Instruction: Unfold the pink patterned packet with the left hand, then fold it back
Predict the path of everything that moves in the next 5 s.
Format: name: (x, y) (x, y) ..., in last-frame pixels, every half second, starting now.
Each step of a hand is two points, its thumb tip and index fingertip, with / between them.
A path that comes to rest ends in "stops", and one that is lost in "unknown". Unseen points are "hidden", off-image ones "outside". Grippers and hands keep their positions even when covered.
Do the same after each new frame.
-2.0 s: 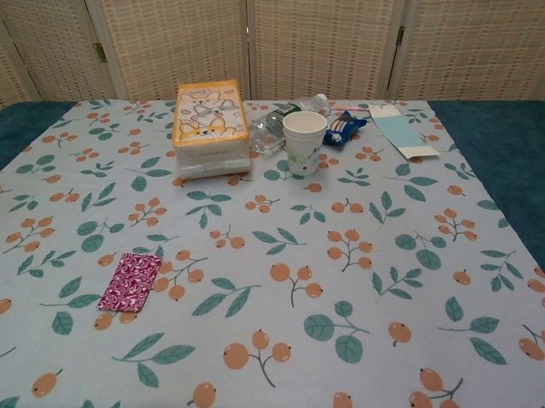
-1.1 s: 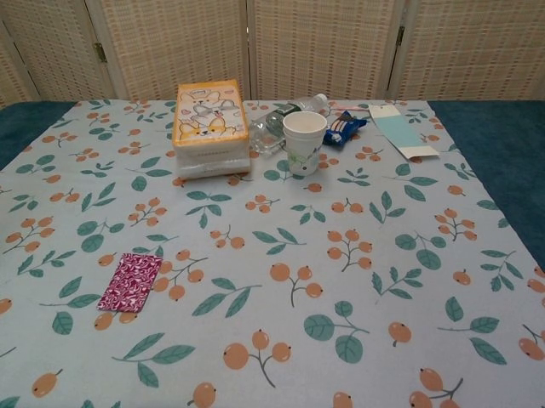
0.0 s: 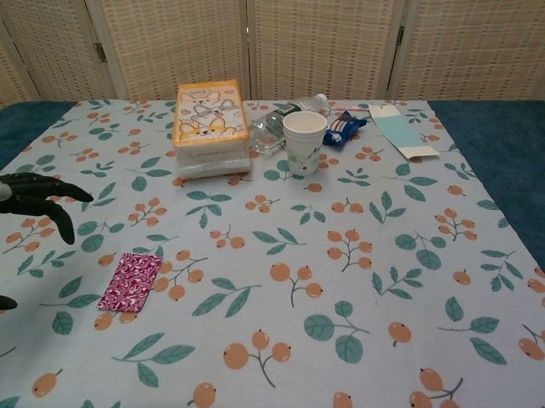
pink patterned packet: (130, 281) (130, 281) (130, 281) (130, 282) (114, 281) (111, 280) (111, 280) (109, 281) (75, 280) (63, 279) (63, 279)
pink patterned packet: hidden hidden hidden hidden (129, 283) (129, 283) (129, 283) (128, 284) (95, 282) stops
five-fingered robot hand: (14, 304)/(71, 242) (73, 311)/(108, 258) (123, 307)/(140, 268) (133, 313)/(143, 276) (94, 306)/(104, 271) (88, 288)/(98, 256) (139, 312)/(146, 273) (134, 316)/(141, 278) (89, 313)/(99, 274) (56, 303)/(67, 267) (69, 311)/(82, 272)

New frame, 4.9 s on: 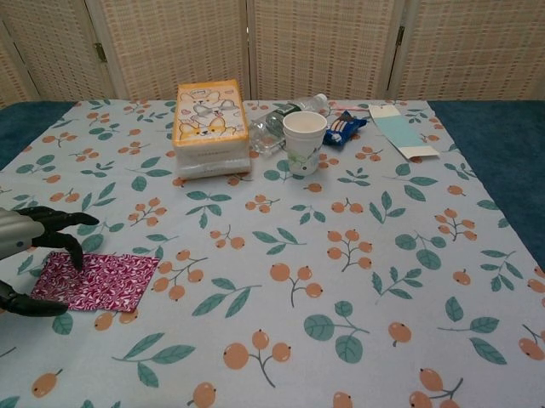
pink patterned packet: (63, 279) (61, 280) (37, 276) (28, 275) stops
pink patterned packet: (94, 282) (94, 282) (94, 282) (94, 282) (94, 282) (94, 282) (85, 282) (68, 280) stops
five-fingered robot hand: (66, 309)/(79, 269) (82, 321)/(92, 281) (50, 318)/(63, 279) (45, 309)/(54, 274) (83, 309)/(95, 269) (108, 319)/(118, 276) (105, 322)/(115, 280) (84, 321)/(95, 280) (92, 316)/(123, 249) (96, 315)/(136, 247) (109, 317)/(142, 254)

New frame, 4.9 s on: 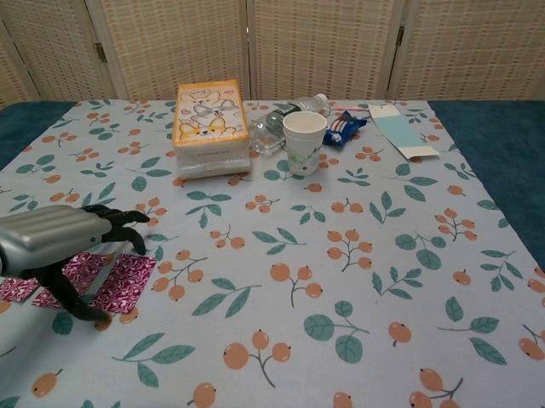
pink patterned packet: (123, 283) (122, 284) (116, 281) (94, 270) (52, 258) (16, 259) (17, 266) (23, 271) stops
five-fingered robot hand: (108, 317)/(142, 253) (111, 317)/(141, 255) (105, 311)/(134, 254) (76, 297)/(111, 243) (33, 285)/(71, 230) (2, 286)/(36, 231) (0, 297)/(39, 237) (0, 300)/(43, 230) (33, 308)/(79, 239) (52, 312)/(94, 244) (53, 311)/(90, 249)

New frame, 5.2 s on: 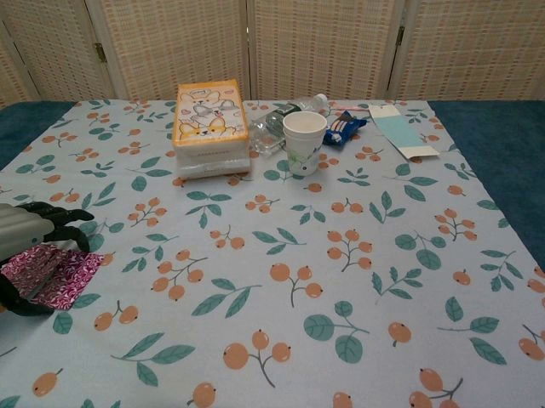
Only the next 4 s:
pink patterned packet: (67, 280) (66, 278) (43, 262) (25, 258) (22, 264) (27, 269) stops
five-fingered robot hand: (52, 311)/(86, 252) (49, 308)/(82, 250) (22, 291)/(59, 233) (4, 286)/(41, 229) (0, 292)/(40, 233) (0, 288)/(40, 222) (0, 259)/(20, 190) outside outside

